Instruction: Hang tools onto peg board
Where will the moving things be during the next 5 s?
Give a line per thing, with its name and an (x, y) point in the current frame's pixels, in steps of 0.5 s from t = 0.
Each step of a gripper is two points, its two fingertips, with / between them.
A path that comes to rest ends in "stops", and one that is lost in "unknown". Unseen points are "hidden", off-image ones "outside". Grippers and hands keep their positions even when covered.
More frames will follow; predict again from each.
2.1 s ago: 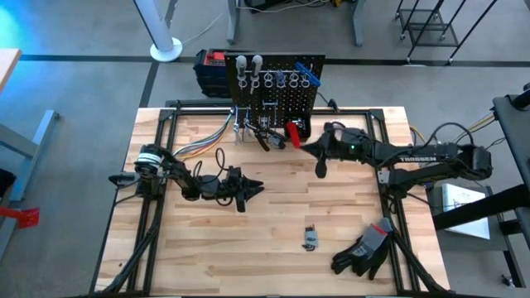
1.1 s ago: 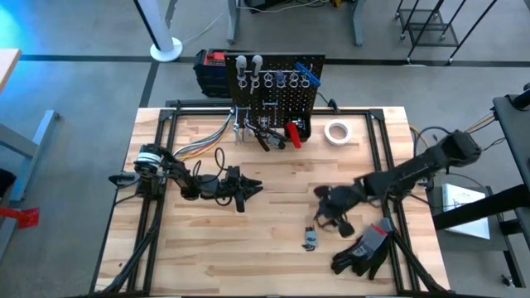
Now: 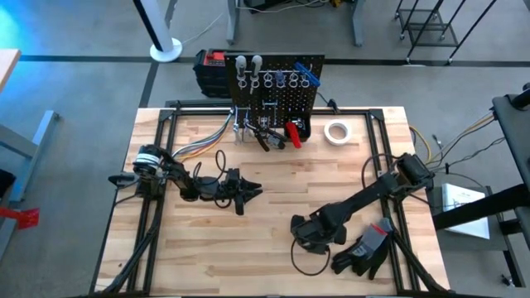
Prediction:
small grey metal tool: hidden (307, 242) (306, 241) hidden hidden (316, 192) (315, 179) (314, 135) hidden hidden (302, 130)
robot's left gripper: (262, 186)/(263, 191) (262, 186)/(263, 191) (262, 186)/(263, 190) (261, 186)/(262, 190) (261, 186)/(262, 191) (261, 186)/(262, 191) (261, 187)/(262, 192) (261, 187)/(262, 192) (261, 193)/(262, 199) stops
robot's right gripper: (321, 238)/(309, 235) (316, 238)/(316, 238) (313, 230)/(313, 230) (317, 181)/(317, 180) (320, 194)/(320, 188) (320, 202)/(320, 193) (316, 188)/(316, 186) (312, 144)/(312, 143) (300, 127)/(301, 126) (312, 130)/(314, 129) (300, 140)/(302, 138)

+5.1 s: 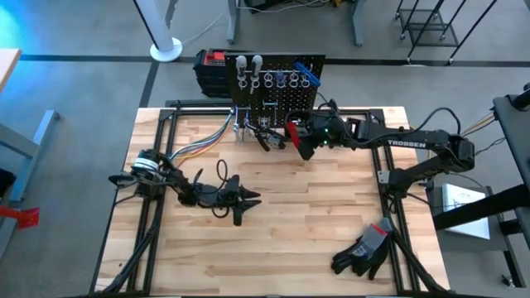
robot's left gripper: (260, 196)/(261, 201) (262, 196)/(262, 202) (262, 197)/(262, 202) (259, 198)/(259, 204) (239, 189)/(239, 194) (226, 179)/(226, 180) (223, 176)/(223, 176) (221, 171)/(221, 171) (222, 175)/(222, 175) (209, 172)/(209, 172) (210, 179)/(210, 179)
robot's right gripper: (300, 138)/(302, 136) (301, 125)/(303, 123) (297, 128)/(300, 125) (297, 124)/(305, 116) (318, 142)/(320, 138) (339, 159)/(339, 159) (338, 168)/(338, 168) (337, 174)/(337, 174) (334, 176)/(334, 176) stops

